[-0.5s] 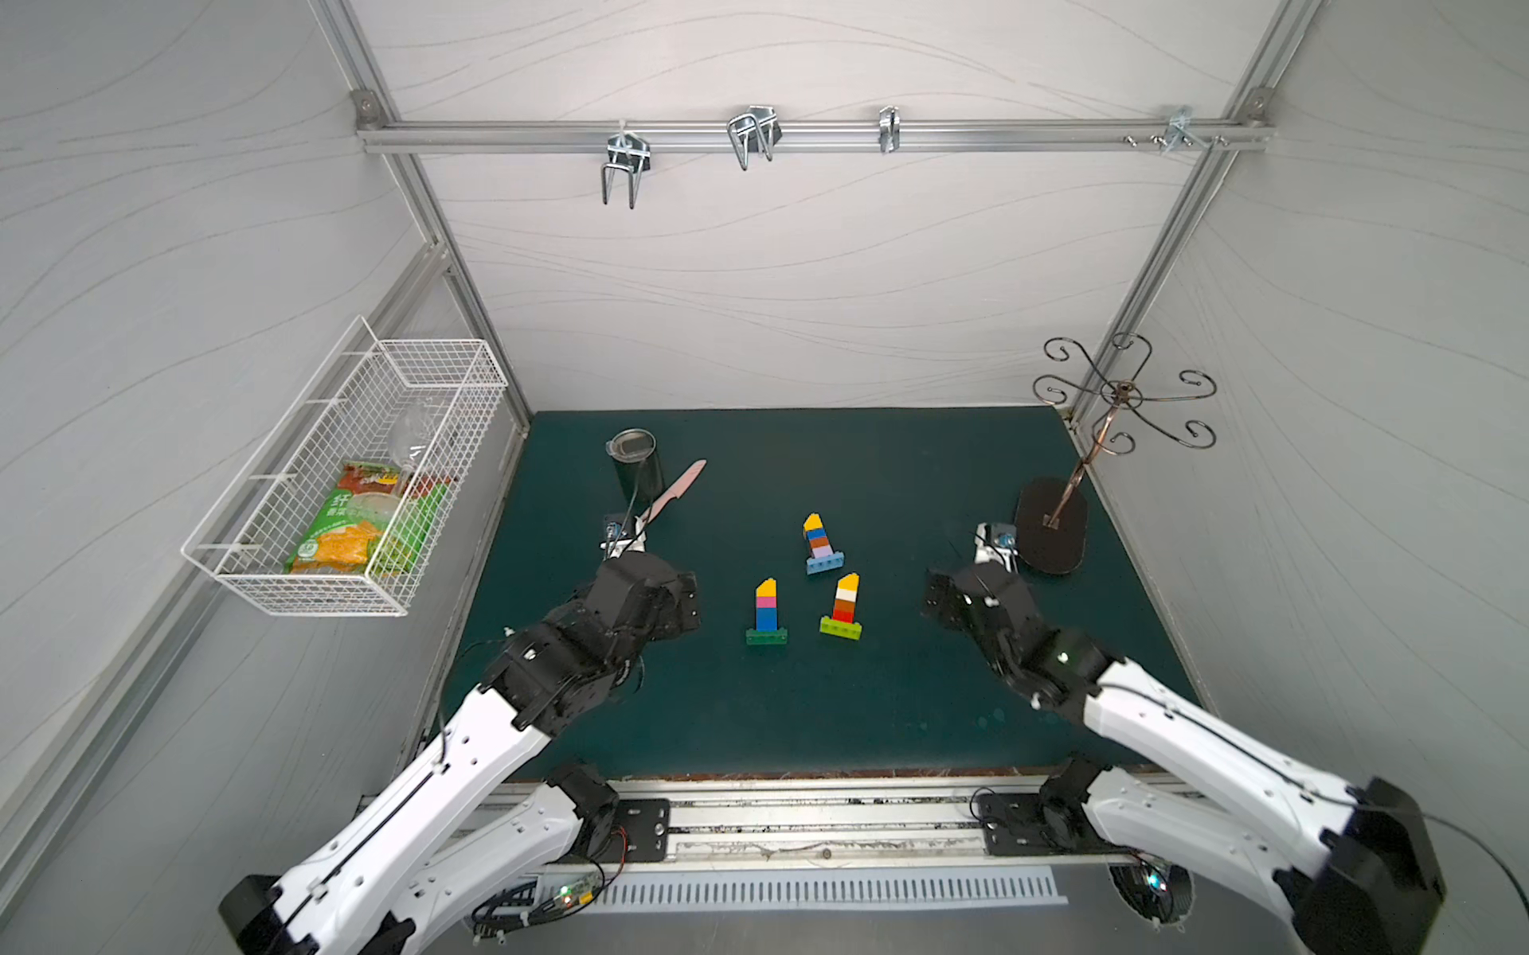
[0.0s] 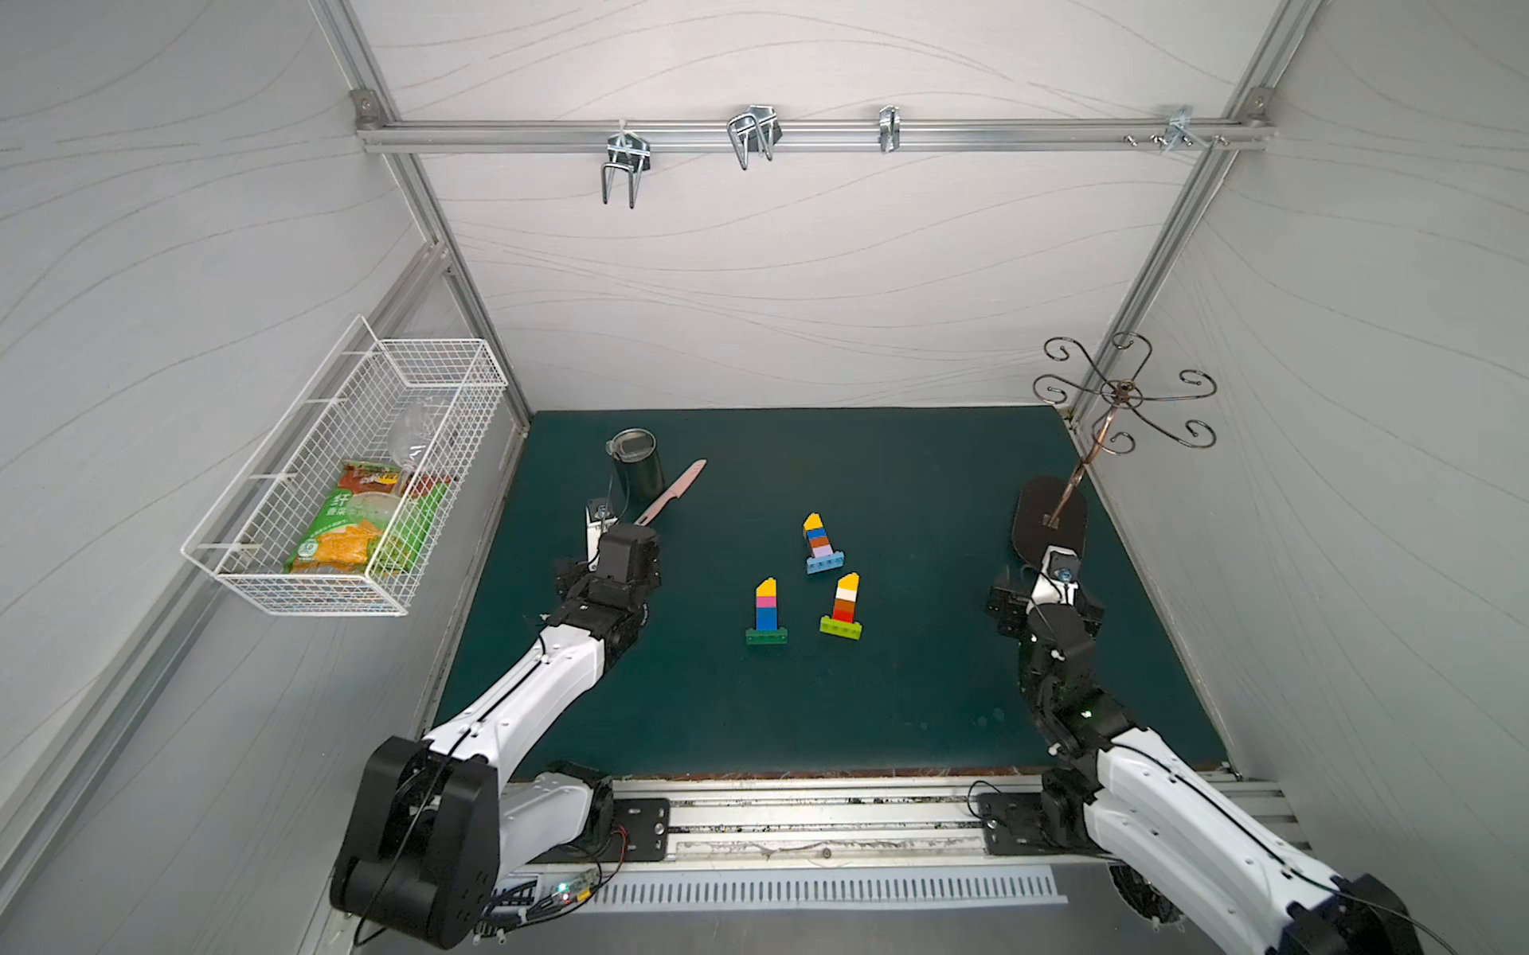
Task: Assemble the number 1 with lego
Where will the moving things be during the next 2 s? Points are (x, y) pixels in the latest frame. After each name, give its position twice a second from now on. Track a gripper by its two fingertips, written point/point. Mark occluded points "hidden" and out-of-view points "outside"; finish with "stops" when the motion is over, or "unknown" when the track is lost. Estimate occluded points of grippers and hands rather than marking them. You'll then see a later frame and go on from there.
right gripper: (1049, 552)/(1077, 556) (1008, 542)/(1027, 542) (1003, 501)/(1025, 501) stops

